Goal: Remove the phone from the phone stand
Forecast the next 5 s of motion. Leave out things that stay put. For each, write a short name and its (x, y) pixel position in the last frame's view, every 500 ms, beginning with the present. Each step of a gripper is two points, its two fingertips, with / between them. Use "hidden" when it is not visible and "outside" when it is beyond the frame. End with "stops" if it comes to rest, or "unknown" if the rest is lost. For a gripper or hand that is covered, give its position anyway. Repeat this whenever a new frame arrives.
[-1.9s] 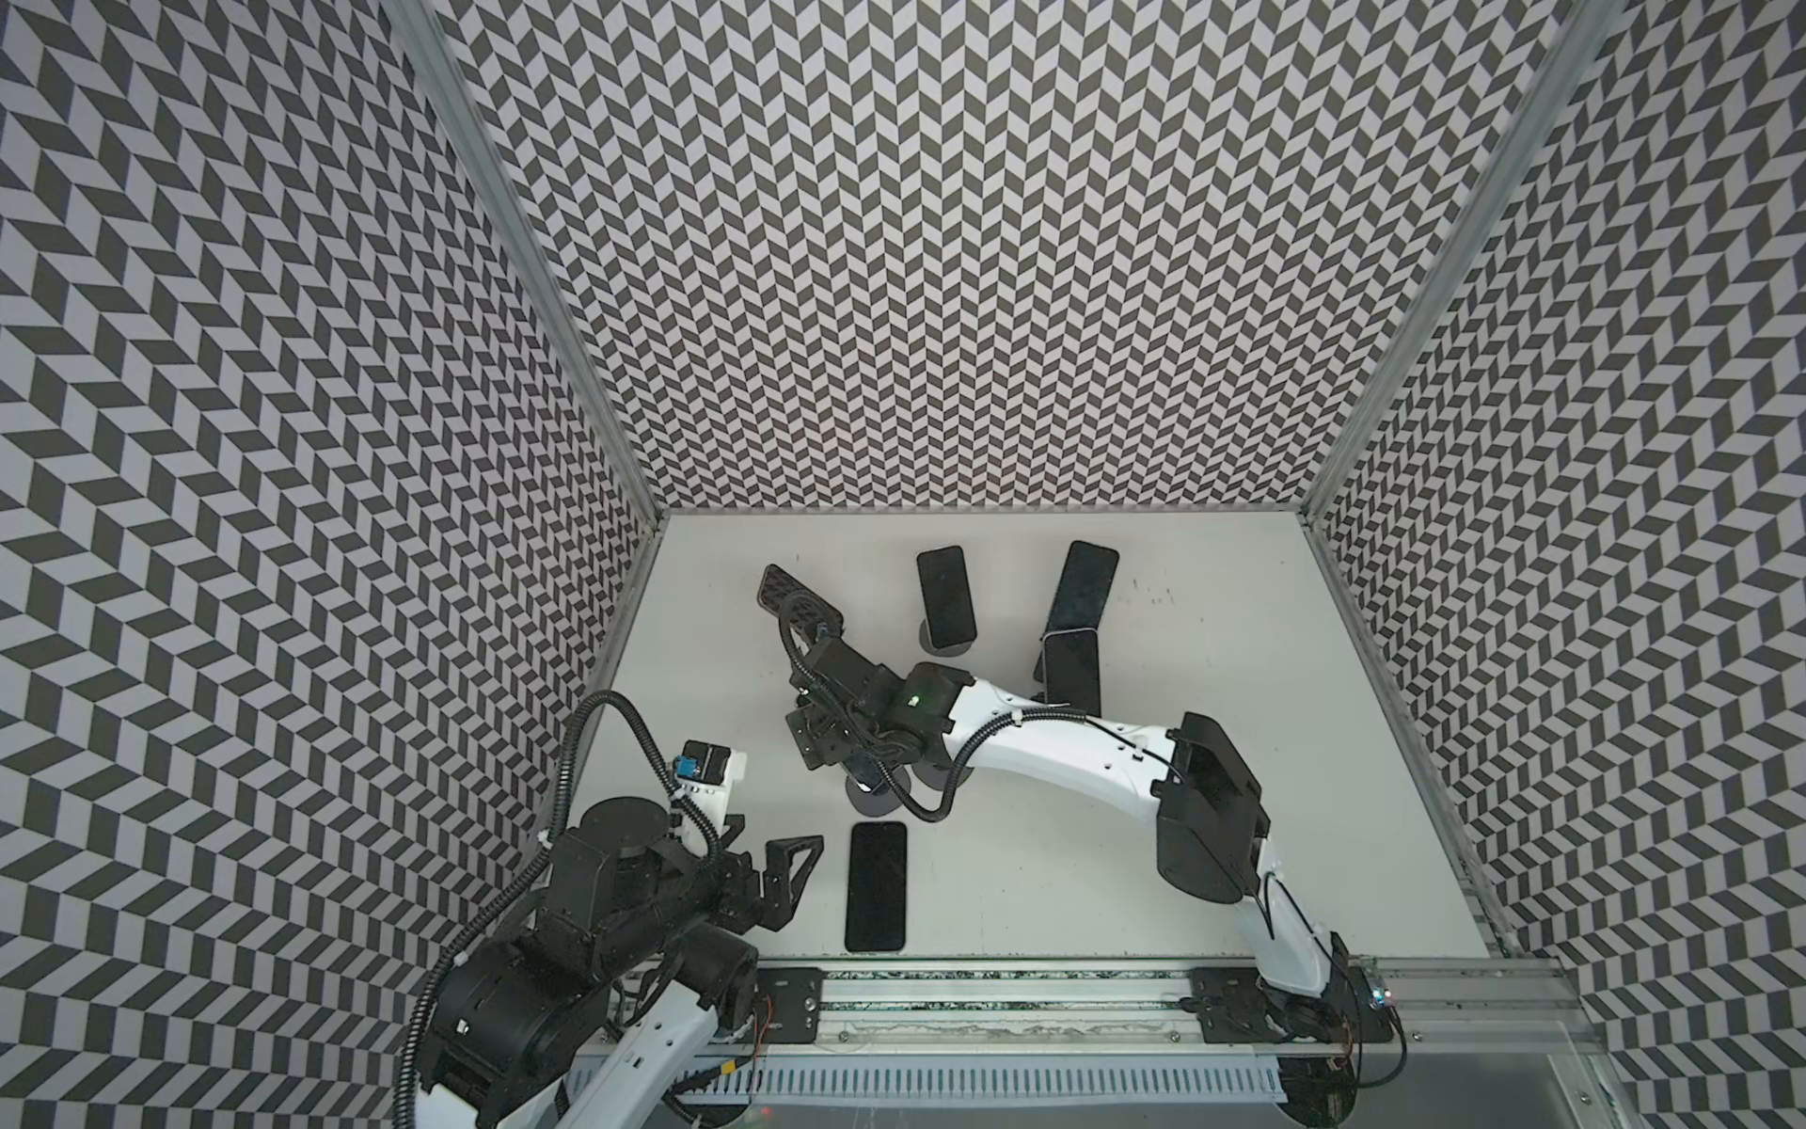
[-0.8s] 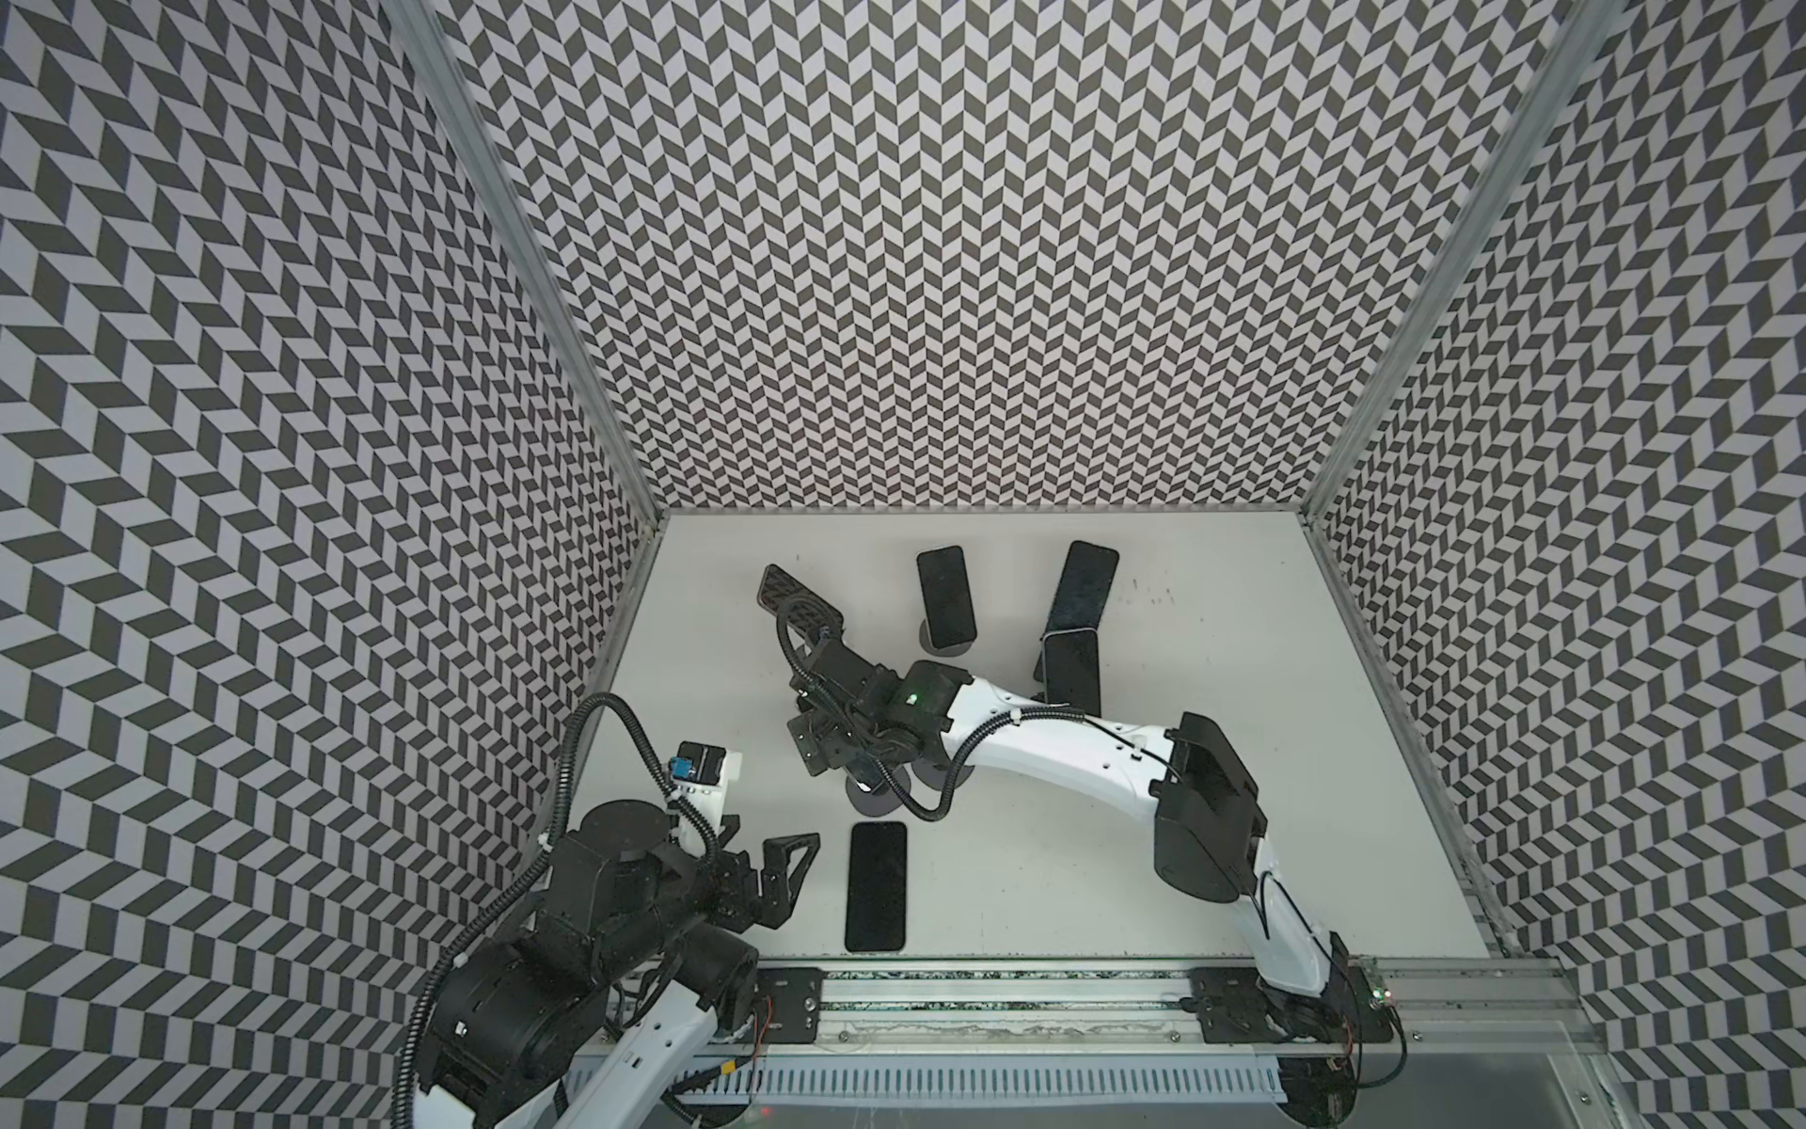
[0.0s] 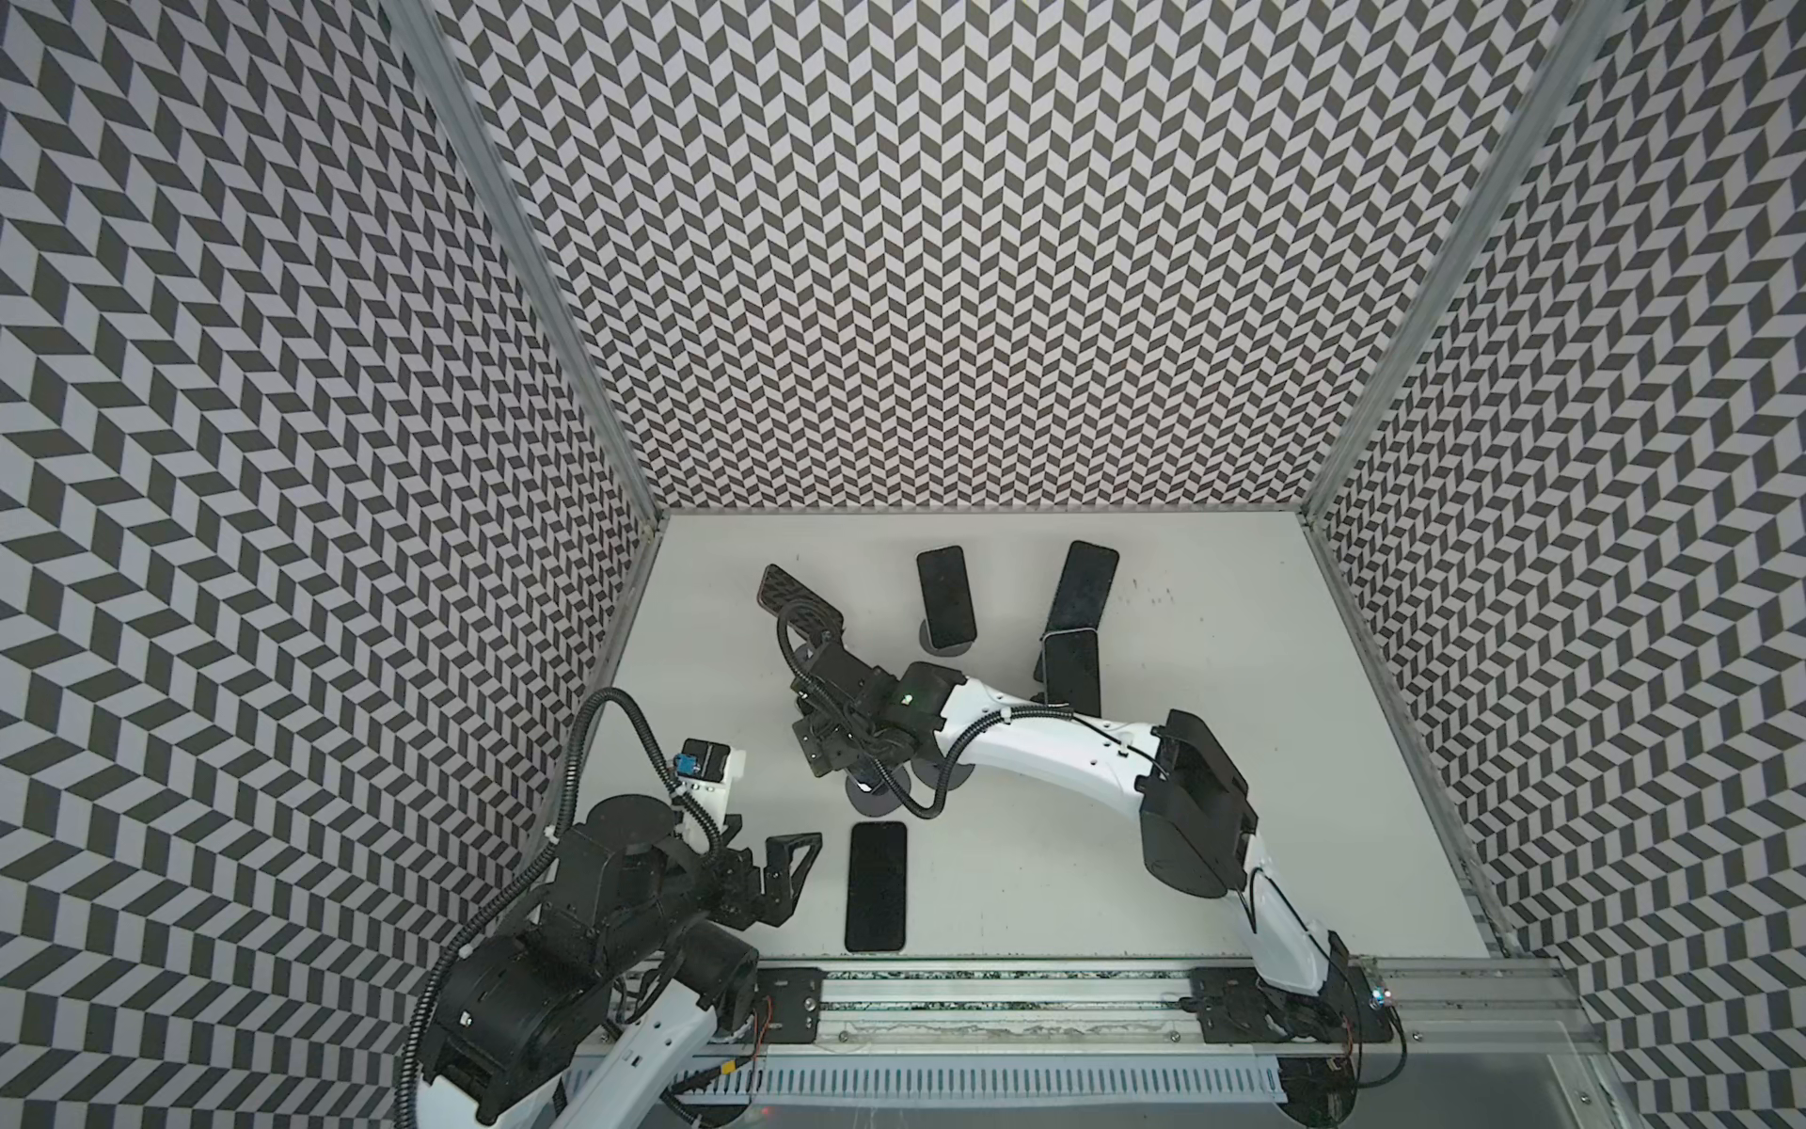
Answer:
black phone: (855, 734) (855, 734) (855, 734) (855, 734) (855, 734) (855, 734) (855, 734) (853, 730) (852, 725) (865, 722) (900, 735)
left gripper: (821, 835)/(801, 847) (821, 835)/(801, 847) (821, 833)/(801, 844) (821, 830)/(801, 841) (821, 830)/(801, 841) (821, 830)/(801, 841) (828, 825)/(808, 836) (831, 821)/(812, 832) (834, 815)/(814, 827) (837, 808)/(817, 819) (846, 795)/(826, 807)
right gripper: (818, 773)/(895, 737) (821, 773)/(897, 737) (821, 771)/(897, 734) (821, 768)/(892, 734) (827, 762)/(886, 734) (830, 759)/(883, 734) (830, 759)/(883, 734) (828, 754)/(882, 729) (827, 748)/(880, 722) (840, 742)/(893, 717) (877, 756)/(930, 731)

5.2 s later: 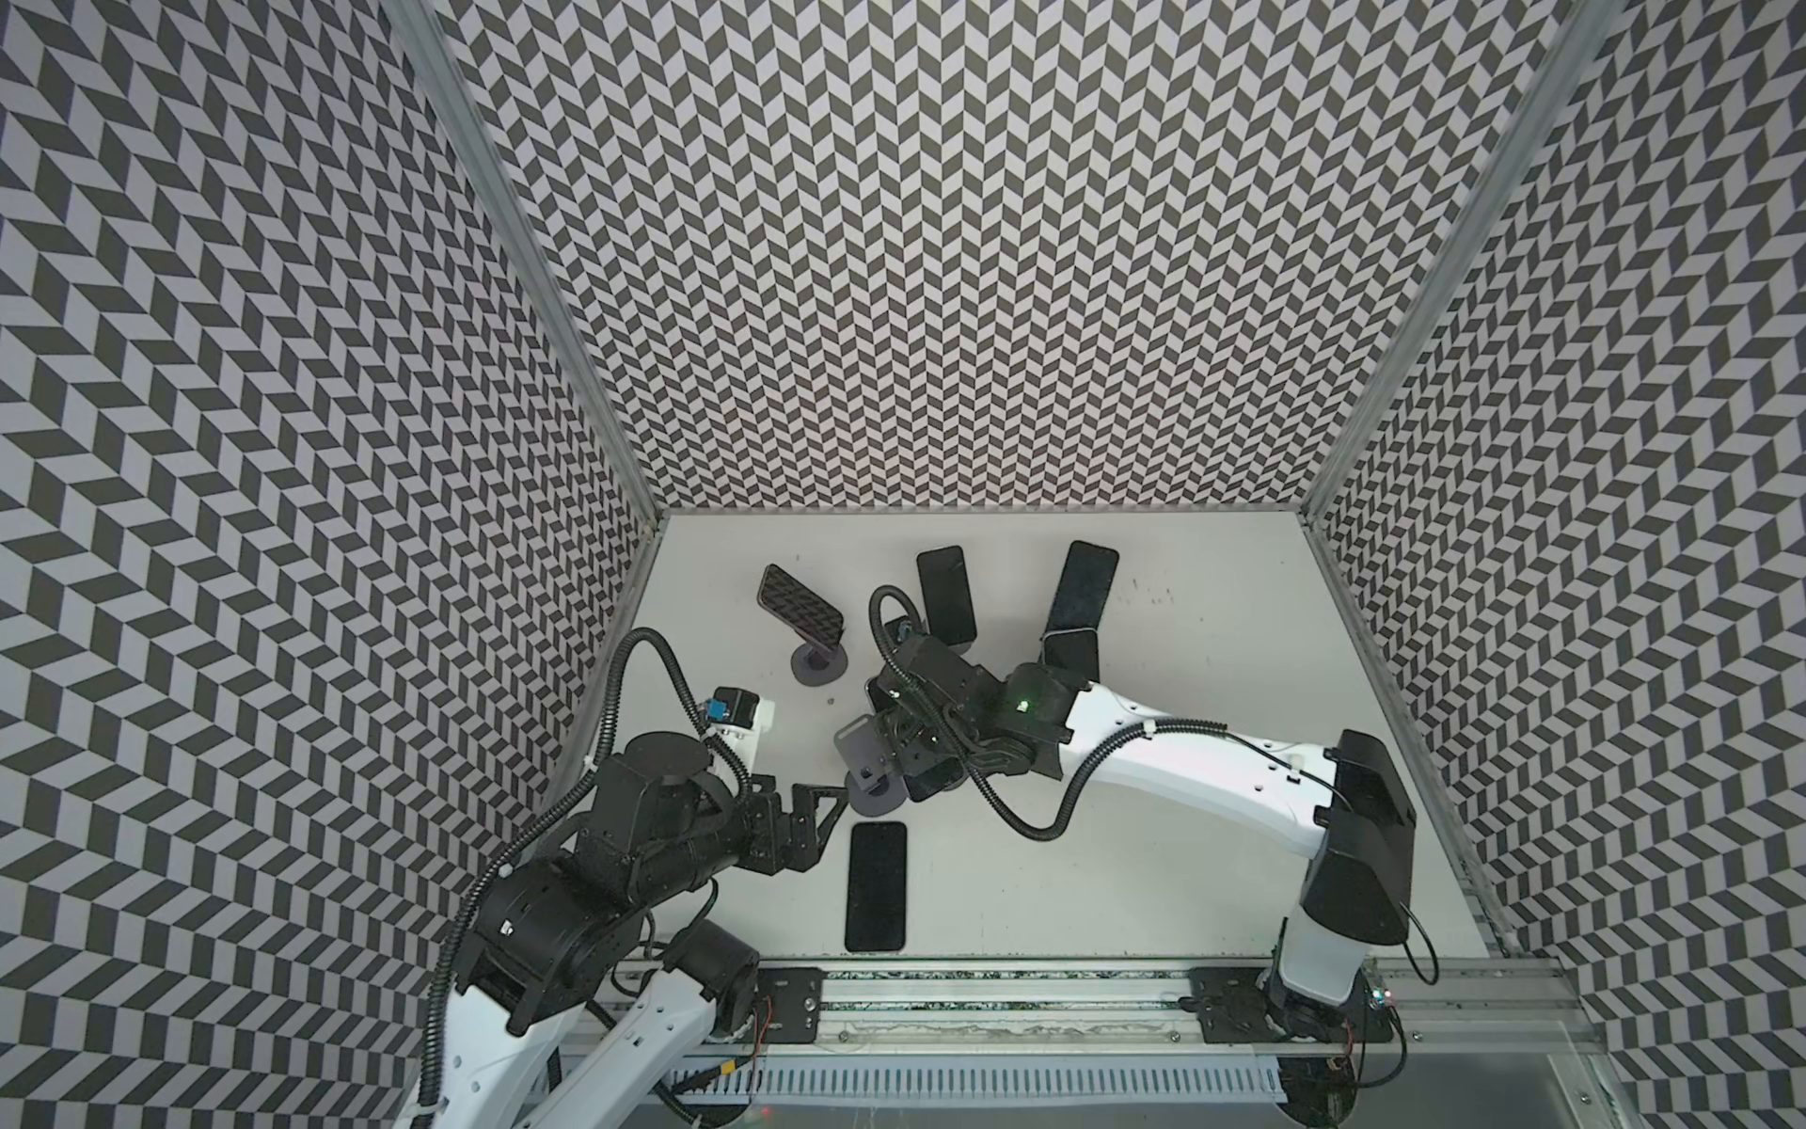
black phone: (914, 739) (943, 753) (971, 766) (994, 763) (1009, 754) (1002, 762) (988, 818) (967, 859) (959, 867) (953, 875) (950, 880)
left gripper: (849, 790)/(830, 802) (860, 777)/(840, 788) (878, 764)/(858, 777) (920, 779)/(900, 790) (963, 809)/(944, 817) (949, 834)/(930, 841) (913, 871)/(896, 873) (900, 891)/(882, 891) stops
right gripper: (892, 762)/(945, 737) (918, 773)/(974, 748) (944, 782)/(1002, 758) (965, 775)/(1025, 755) (978, 762)/(1040, 746) (971, 767)/(1036, 759) (956, 818)/(1022, 814) (933, 854)/(1001, 853) (926, 861)/(993, 861) (919, 869)/(987, 869) (916, 875)/(984, 875)

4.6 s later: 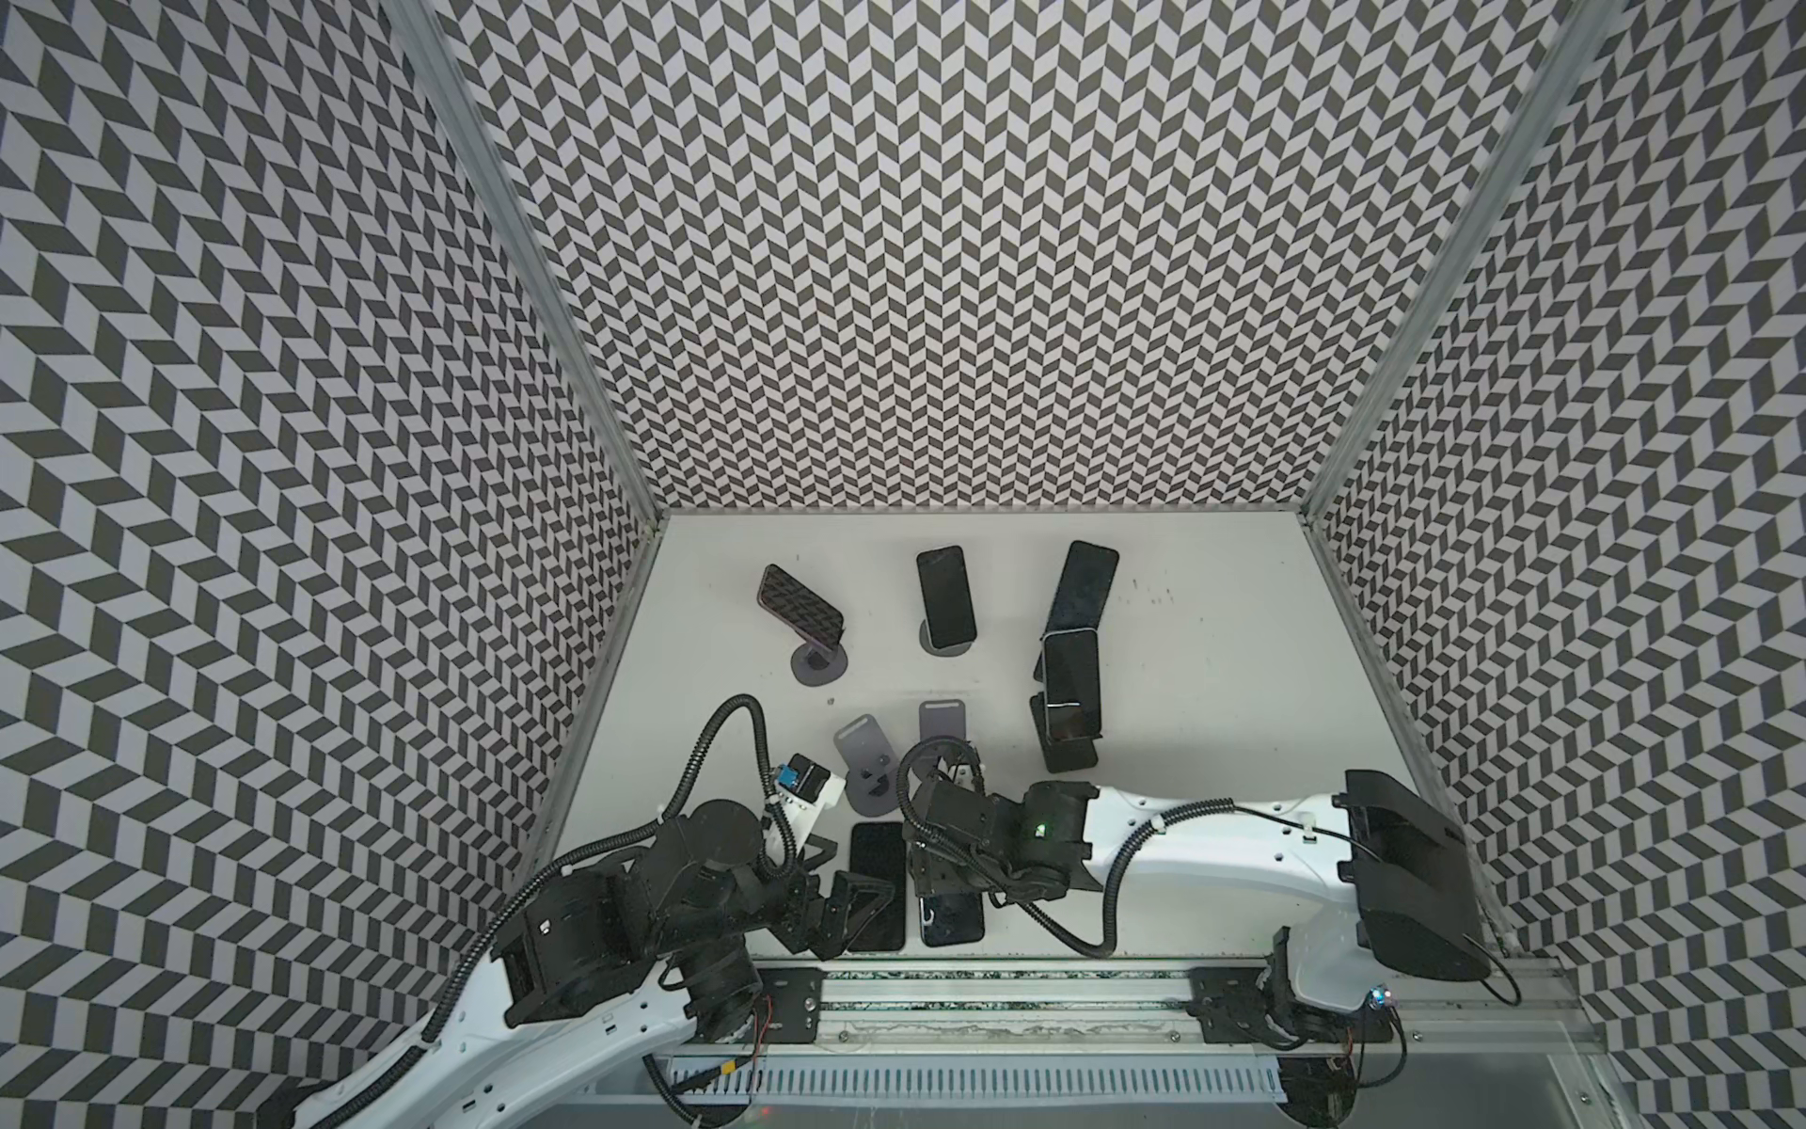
left gripper: (895, 886)/(878, 889) (901, 890)/(884, 891) (907, 892)/(890, 892) (909, 892)/(892, 892) (907, 890)/(890, 890) (906, 889)/(889, 889) (906, 889)/(889, 889) (903, 882)/(886, 884) (906, 868)/(889, 871) (933, 852)/(916, 856) (965, 834)/(948, 840)
right gripper: (917, 872)/(985, 872) (915, 875)/(983, 875) (914, 878)/(982, 878) (914, 878)/(982, 878) (911, 878)/(977, 878) (908, 878)/(974, 878) (906, 878)/(978, 878) (911, 880)/(984, 880) (919, 876)/(992, 876) (950, 868)/(1022, 868) (985, 858)/(1055, 858)

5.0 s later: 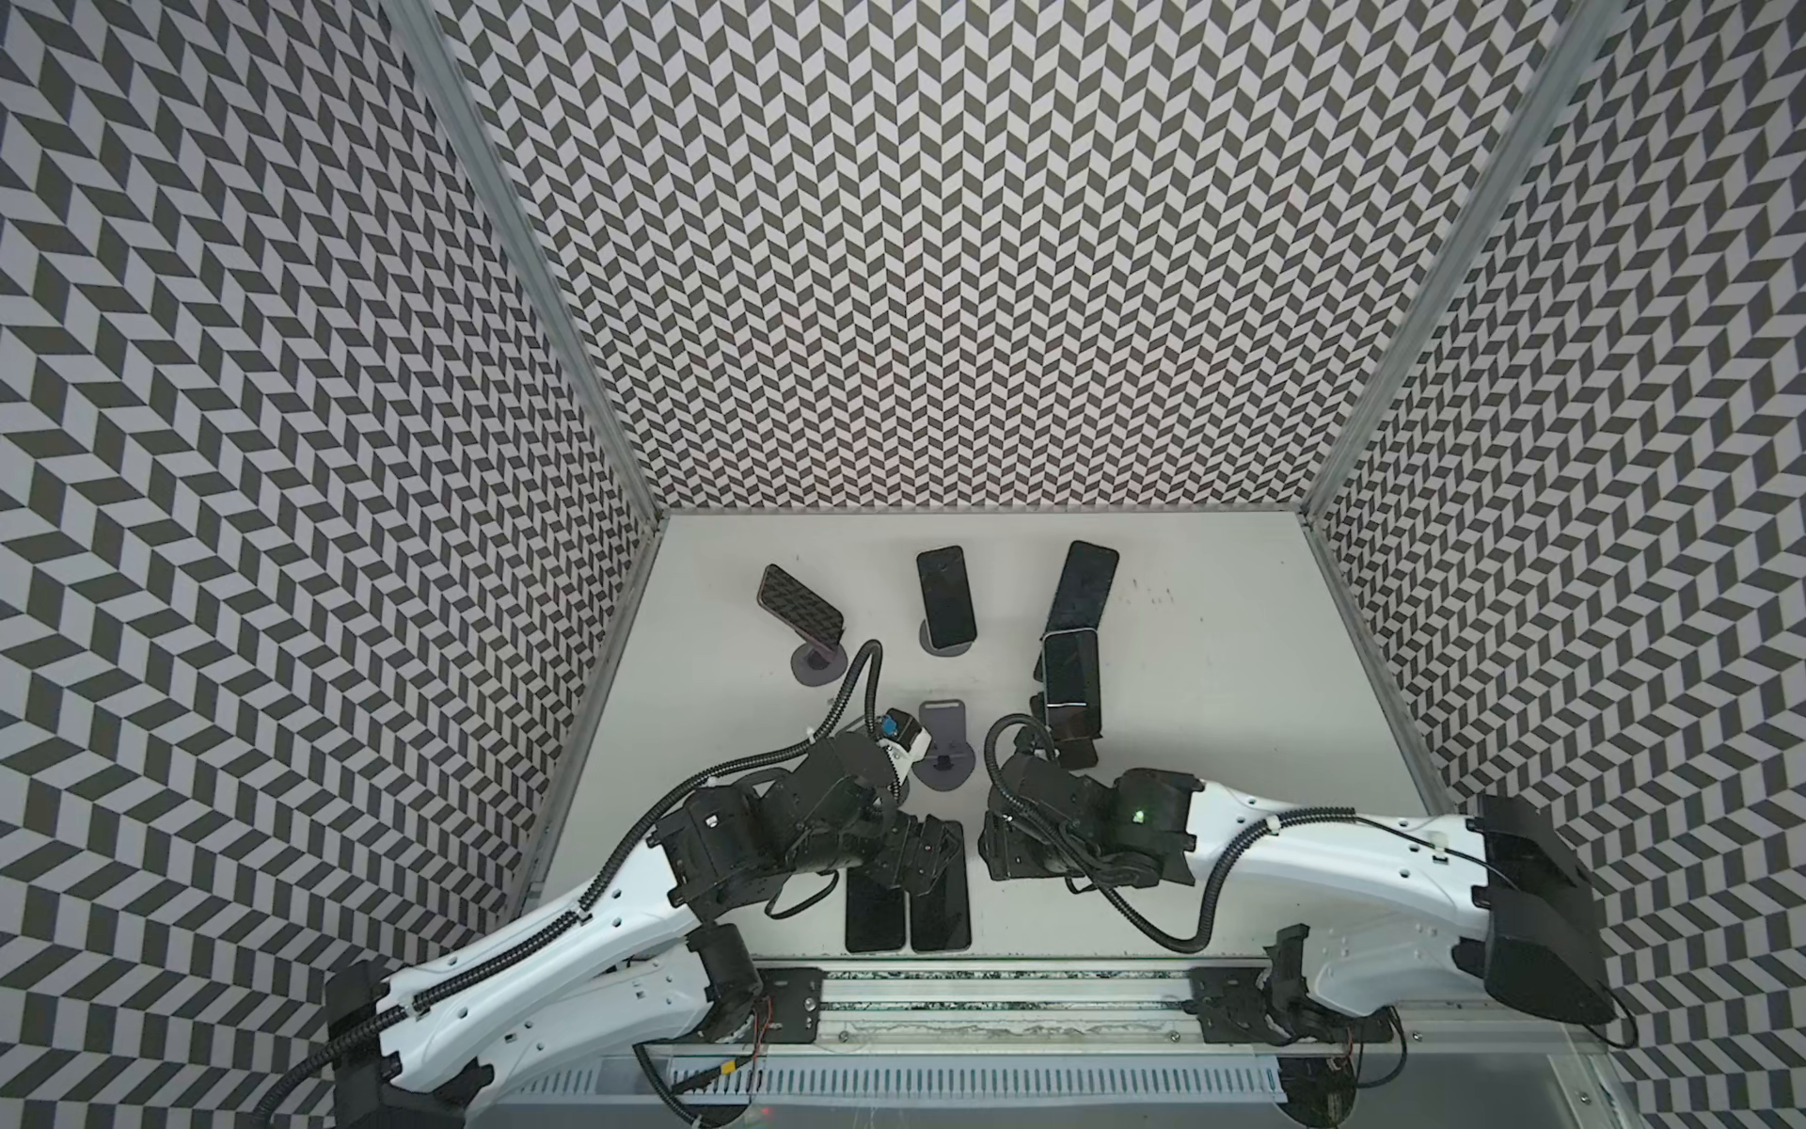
left gripper: (962, 835)/(945, 841) (998, 812)/(981, 818) (1045, 780)/(1026, 786) (1051, 739)/(1032, 747) (1046, 710)/(1029, 718) stops
right gripper: (982, 861)/(1053, 861) (1027, 811)/(1097, 811) (1074, 756)/(1142, 759) (1084, 719)/(1153, 722) (1067, 698)/(1138, 699) (1040, 694)/(1114, 694) stops

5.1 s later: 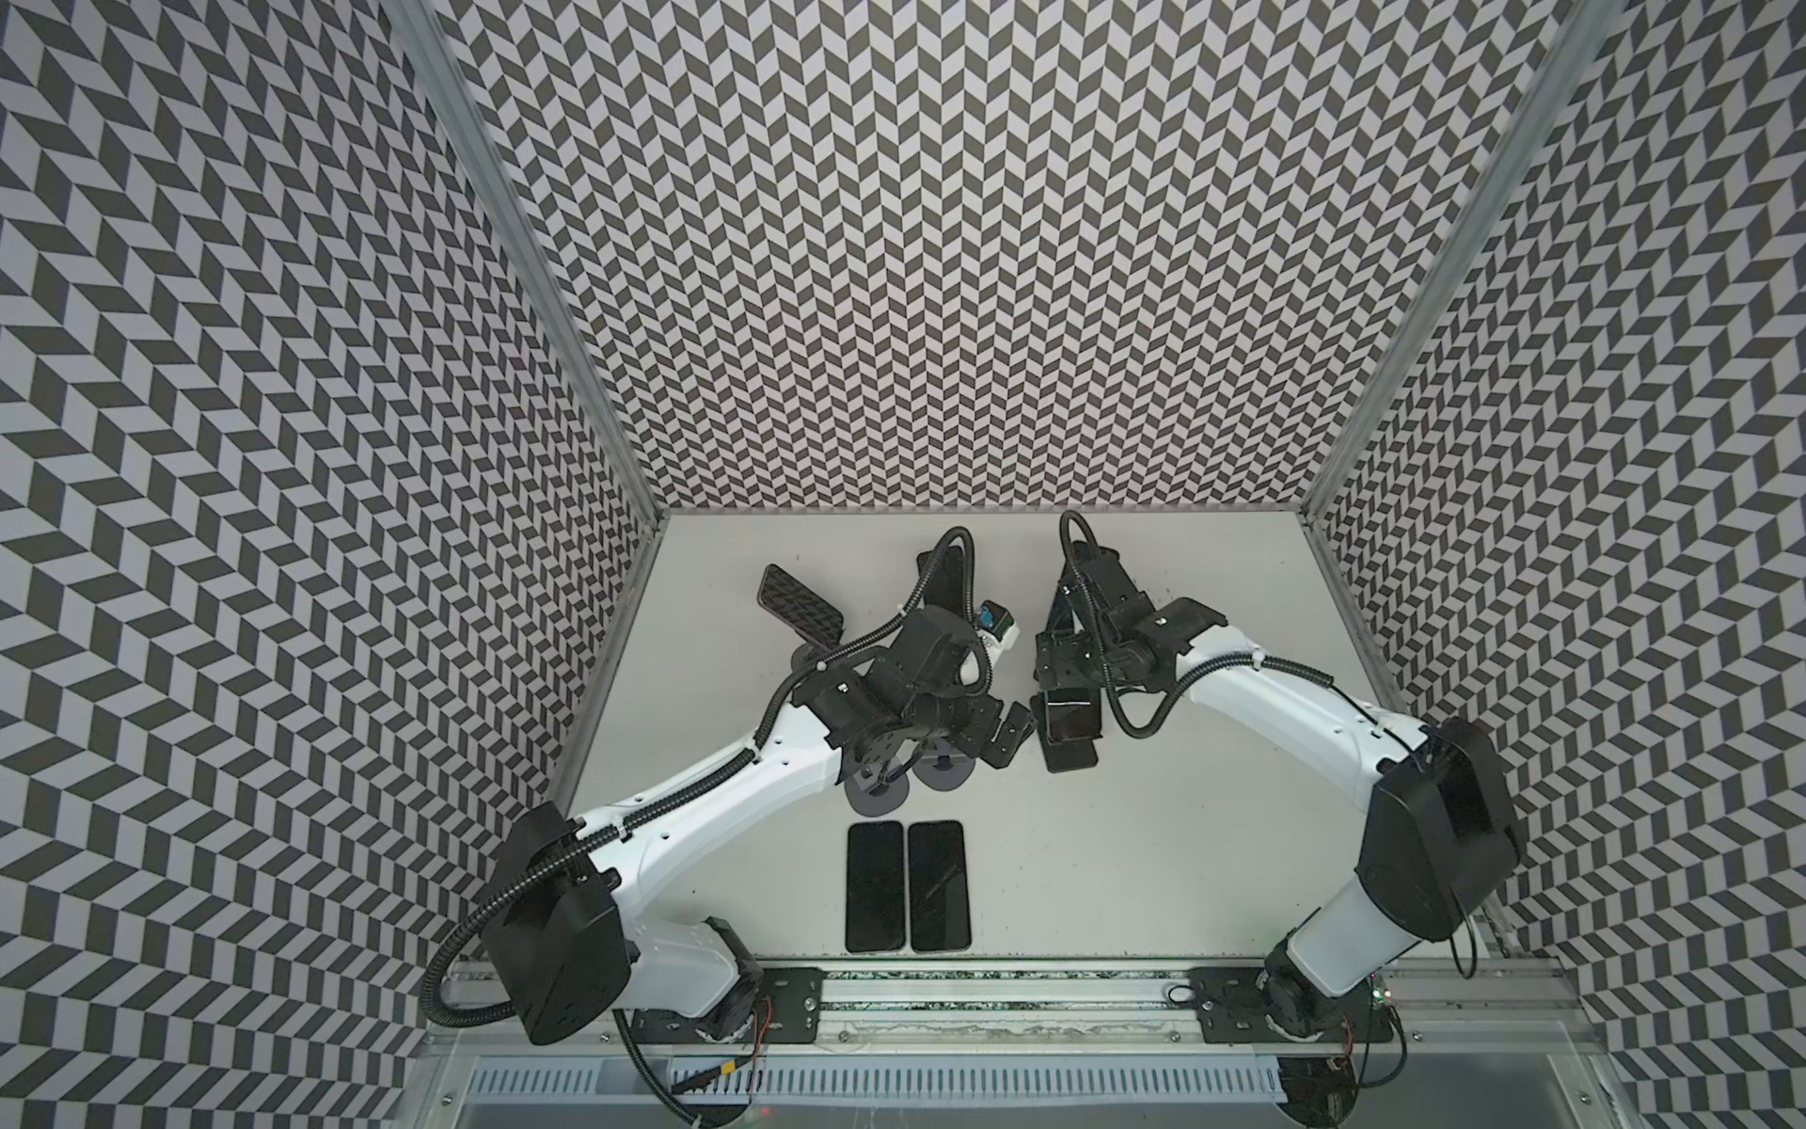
black phone with silver edge: (1072, 683) (1072, 683) (1072, 683) (1077, 680) (1085, 678) (1083, 693) (1059, 720) (1044, 744) (1048, 760) (1047, 772) (1043, 779)
left gripper: (1036, 717)/(1019, 725) (1036, 717)/(1019, 725) (1036, 717)/(1019, 725) (1035, 714)/(1018, 723) (1031, 714)/(1014, 723) (1022, 720)/(1005, 729) (1005, 733)/(986, 741) (986, 742)/(967, 750) (979, 746)/(961, 756) (976, 748)/(958, 759) (968, 755)/(949, 765)
right gripper: (1033, 686)/(1109, 686) (1036, 686)/(1106, 686) (1041, 686)/(1101, 686) (1046, 682)/(1105, 682) (1054, 678)/(1116, 678) (1052, 692)/(1114, 692) (1028, 716)/(1090, 714) (1013, 736)/(1075, 733) (1015, 749)/(1079, 746) (1013, 760)/(1078, 758) (1009, 768)/(1074, 765)

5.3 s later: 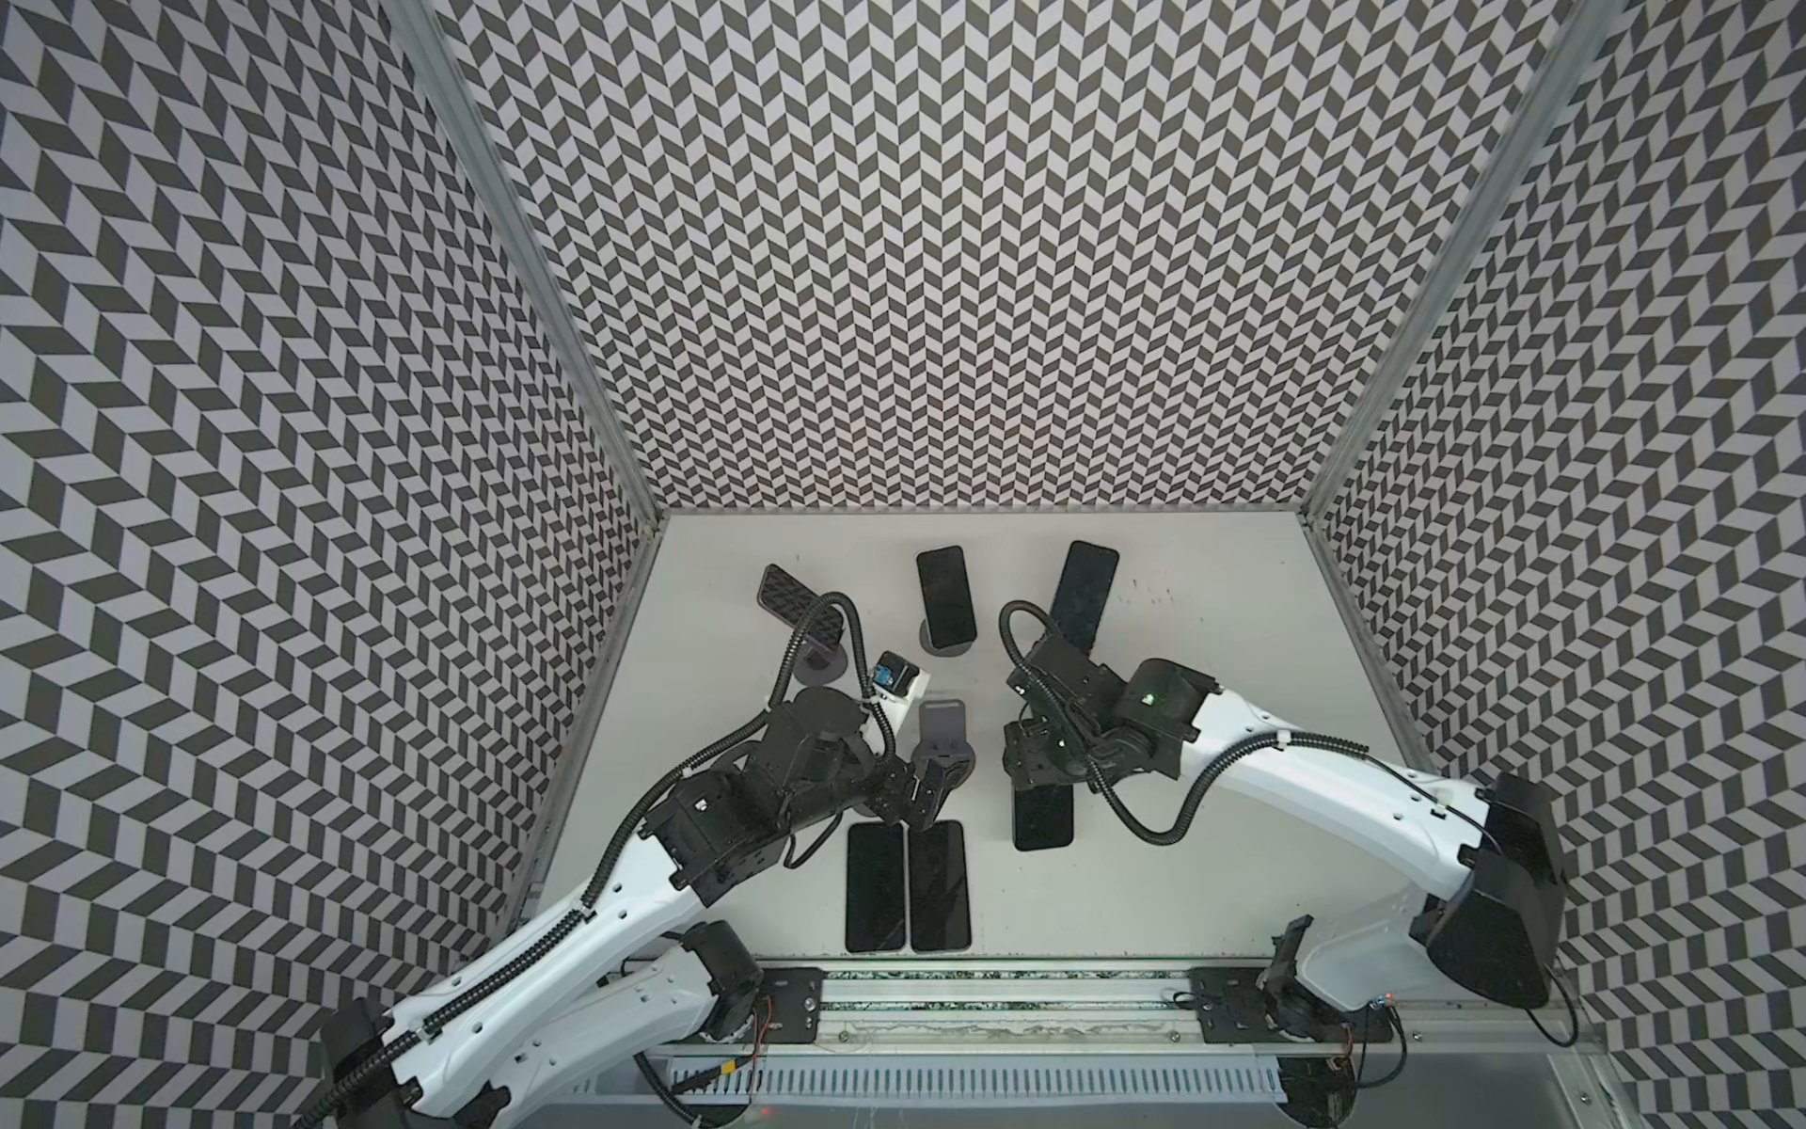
black phone with silver edge: (1041, 782) (1036, 799) (1014, 825) (1009, 846) (1008, 865) (1007, 877) stops
left gripper: (959, 762)/(940, 771) (954, 762)/(934, 771) (949, 755)/(929, 763) (948, 787)/(928, 795) (948, 830)/(928, 836) (946, 855)/(926, 858) (941, 853)/(921, 856) stops
right gripper: (1007, 771)/(1072, 768) (1002, 785)/(1067, 782) (981, 808)/(1046, 803) (975, 826)/(1040, 821) (974, 843)/(1039, 838) (974, 854)/(1038, 848) stops

